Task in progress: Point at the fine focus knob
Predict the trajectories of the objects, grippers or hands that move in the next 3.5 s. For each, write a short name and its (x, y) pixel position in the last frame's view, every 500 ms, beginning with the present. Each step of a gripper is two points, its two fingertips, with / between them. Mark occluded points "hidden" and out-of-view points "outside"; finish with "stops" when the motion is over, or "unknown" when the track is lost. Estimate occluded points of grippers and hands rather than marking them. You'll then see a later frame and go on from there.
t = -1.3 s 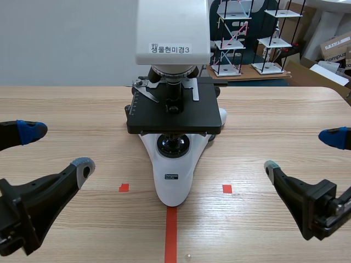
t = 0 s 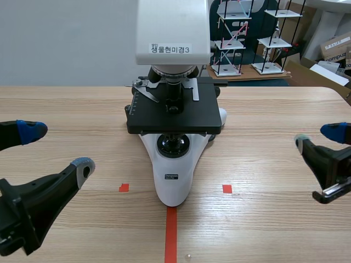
robot's right gripper: (310, 138)/(333, 129) (306, 113)/(306, 113) (274, 90)/(274, 90) (272, 92)/(272, 92) (269, 94)/(269, 94) stops

